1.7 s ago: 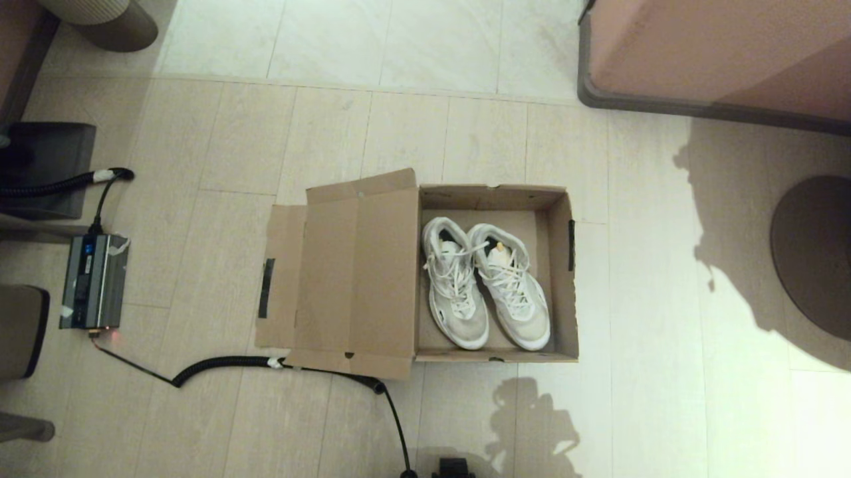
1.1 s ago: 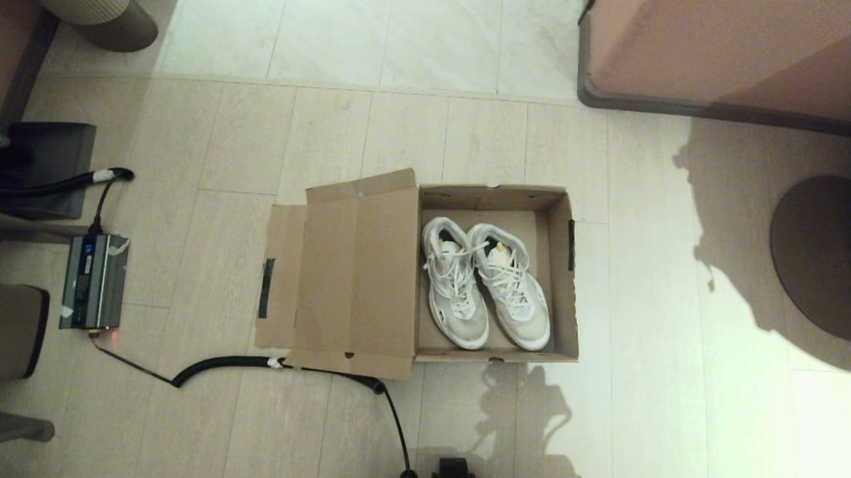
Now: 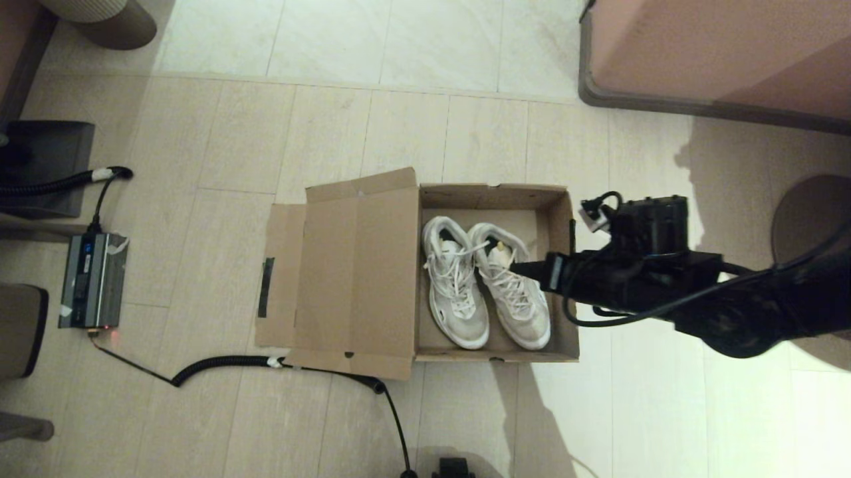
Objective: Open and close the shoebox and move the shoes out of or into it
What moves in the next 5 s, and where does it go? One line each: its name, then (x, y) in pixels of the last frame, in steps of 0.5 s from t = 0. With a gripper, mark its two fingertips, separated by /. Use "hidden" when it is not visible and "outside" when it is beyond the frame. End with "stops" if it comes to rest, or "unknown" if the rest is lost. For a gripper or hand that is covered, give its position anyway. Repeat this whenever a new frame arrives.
brown cardboard shoebox: (419, 275) (419, 275) (419, 275) (419, 275) (419, 275) (419, 275) (419, 275) (420, 268) (422, 258) stops
white sneaker: (456, 283) (456, 283) (456, 283) (456, 283) (456, 283) (456, 283) (456, 283) (464, 259) (477, 220) (538, 199) (618, 183)
white sneaker: (512, 287) (512, 287) (512, 287) (512, 287) (512, 287) (509, 288) (508, 288) (516, 267) (531, 232) (596, 215) (680, 205)
robot's right gripper: (515, 270)/(539, 278) (462, 259)/(499, 266) (460, 258)/(505, 259) (453, 244)/(500, 246) (446, 238)/(493, 240) (444, 243)/(490, 245) (462, 247)/(482, 248) (475, 230)/(489, 231) (490, 187)/(505, 189) (535, 126)/(553, 129) (678, 92)/(698, 96)

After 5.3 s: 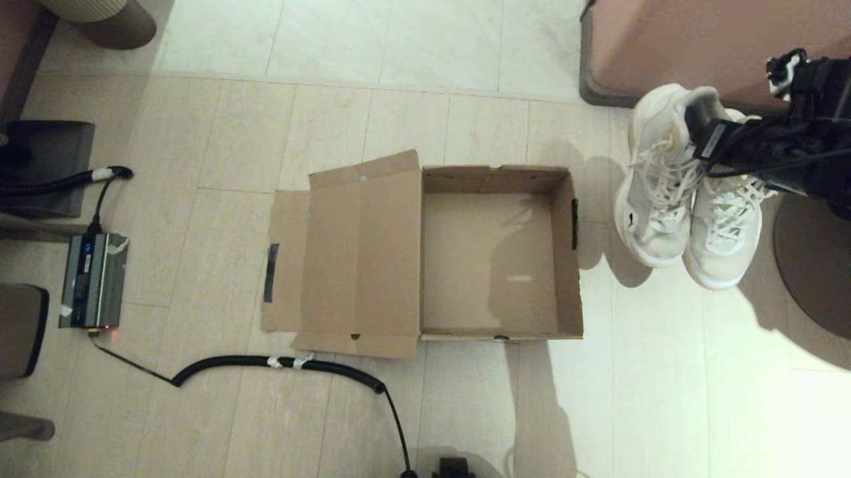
white sneaker: (661, 175) (646, 206) (630, 217) (614, 229) (607, 233) stops
white sneaker: (725, 199) (703, 227) (683, 239) (662, 250) (656, 249) stops
robot's right gripper: (709, 132)/(727, 137) (690, 192)/(705, 196) (673, 208)/(687, 212) (655, 200)/(680, 209) (648, 191)/(689, 206) (684, 160)/(731, 176) (818, 226)/(821, 227) outside outside stops

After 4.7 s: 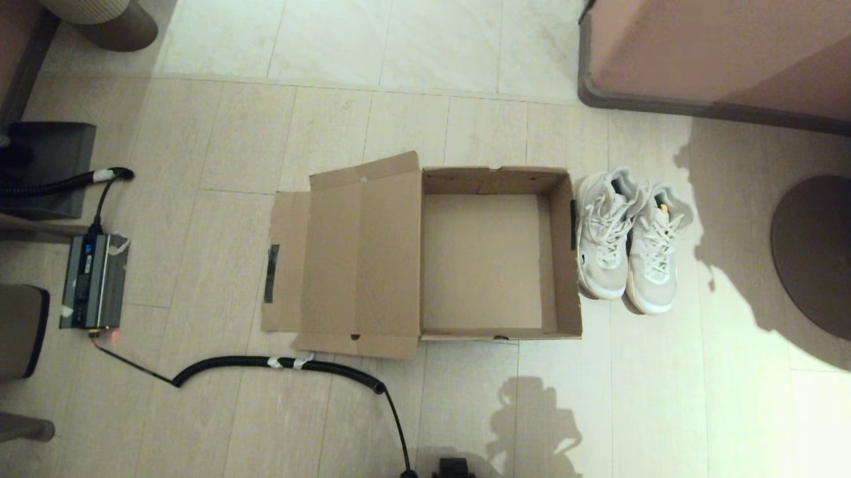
robot's left gripper: outside (39, 390)/(42, 390) (177, 310)/(181, 306) (196, 315)/(213, 298) (238, 303)/(257, 285) (244, 284)/(265, 269) (248, 280)/(269, 268) (258, 281)/(279, 270) (259, 281)/(277, 266) (265, 282)/(275, 273) (271, 280)/(272, 279)

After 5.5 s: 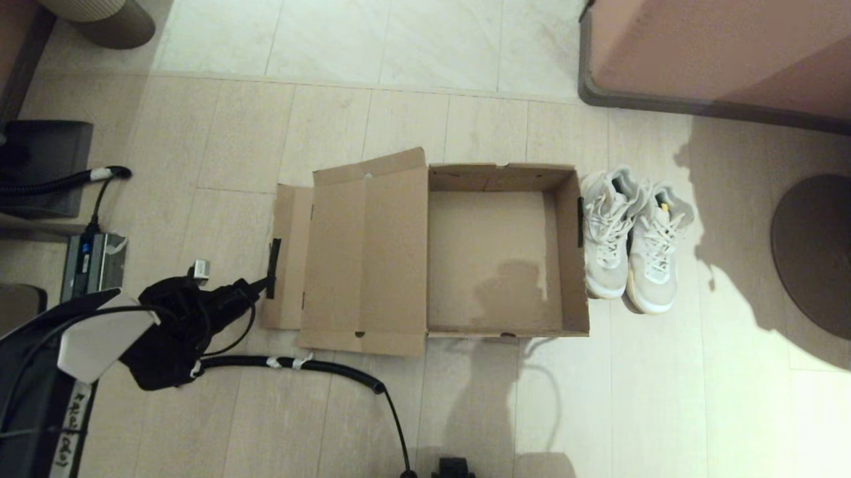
brown cardboard shoebox: (427, 252) (425, 249) (425, 246) (422, 242) (411, 227) (394, 210) (374, 197) (357, 188) (345, 189) (357, 211) (377, 230)
robot's left gripper: (265, 275)/(265, 275) (258, 268)/(259, 268) (258, 264)/(258, 264) (256, 262)/(257, 262) (243, 228)/(244, 228) (223, 177)/(223, 177) (199, 149)/(199, 148) (196, 137)/(197, 135) (193, 124)/(194, 122) (225, 164)/(225, 162) (261, 211)/(265, 179)
robot's right gripper: outside (679, 280)/(681, 280) (603, 295)/(604, 295) (585, 296)/(586, 296) (576, 294)/(577, 294) (570, 296)/(571, 297) (555, 302)/(556, 303) (536, 307)/(537, 307) (529, 306)/(530, 306) (518, 308)/(519, 308) (513, 307)/(515, 308)

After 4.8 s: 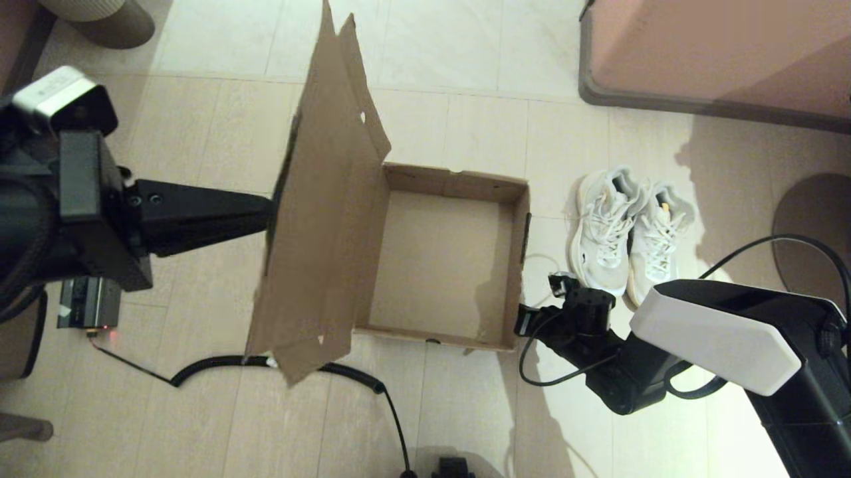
brown cardboard shoebox: (374, 230) (385, 232) (452, 242) (464, 255) stops
robot's left gripper: (249, 194)/(250, 179) (279, 241)/(291, 197) (305, 256)/(325, 210) (301, 268)/(327, 221) (298, 271)/(327, 224) (182, 231)/(225, 180) (9, 368)/(104, 354) outside outside outside outside
robot's right gripper: (516, 307)/(517, 307) (511, 308)/(512, 308) (522, 306)/(523, 306) (676, 289)/(678, 290) (705, 272)/(707, 272) (709, 239)/(711, 240) (801, 278)/(803, 279) outside outside outside outside

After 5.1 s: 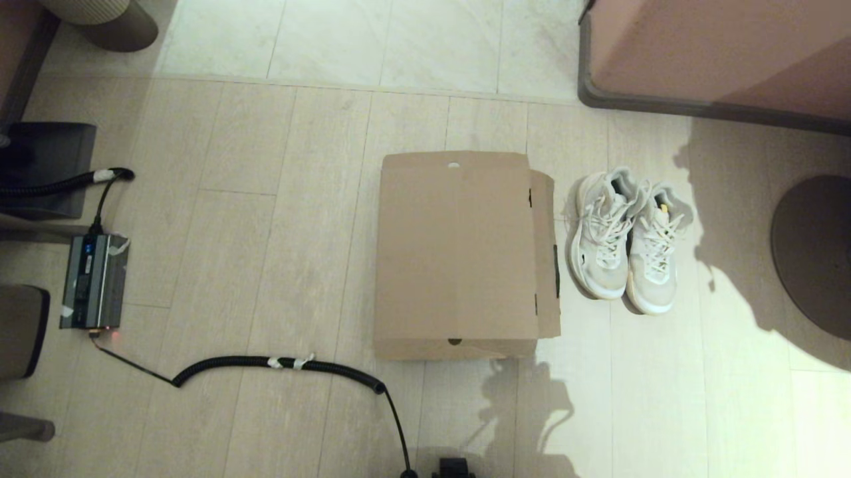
brown cardboard shoebox: (464, 255) (464, 255) (464, 255) (464, 255) (464, 255) (464, 255) (464, 255) (461, 249) (461, 246) (460, 231) (443, 216)
robot's right gripper: outside (796, 381)/(798, 382) (634, 324)/(636, 325) (585, 291)/(587, 292) (574, 282)/(585, 297) (557, 266)/(565, 289) (558, 246)/(556, 278) (566, 225)/(556, 263) (575, 212)/(562, 253) (592, 171)/(563, 226) (566, 136)/(524, 208)

